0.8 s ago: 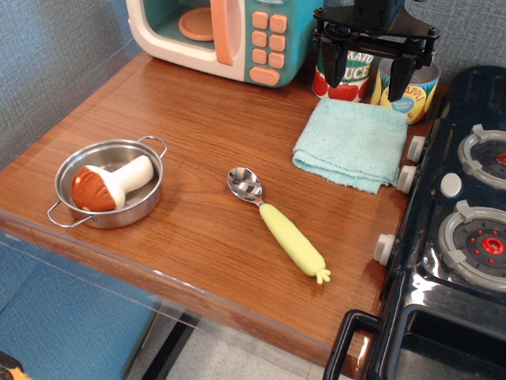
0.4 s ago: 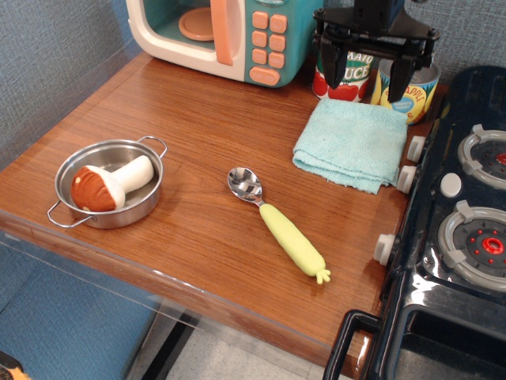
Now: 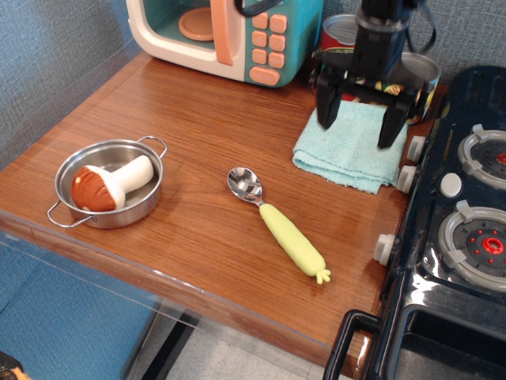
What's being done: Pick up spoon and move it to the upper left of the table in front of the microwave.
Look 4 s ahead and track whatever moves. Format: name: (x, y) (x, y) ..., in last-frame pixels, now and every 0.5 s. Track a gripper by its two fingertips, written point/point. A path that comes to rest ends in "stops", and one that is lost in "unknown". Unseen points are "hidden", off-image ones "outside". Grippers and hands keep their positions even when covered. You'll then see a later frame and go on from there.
spoon with yellow-green handle: (280, 225) (280, 225) (280, 225) (288, 219) (266, 185) (199, 109) (166, 101) (141, 109) (117, 118)
black robot gripper: (326, 128)/(383, 147) (275, 204)/(341, 218) (270, 248)/(336, 245) (275, 242)/(324, 243) (248, 204)/(285, 209) (172, 118)/(206, 126) (137, 108)/(169, 118) (111, 118)/(141, 128) (85, 128)/(114, 138)

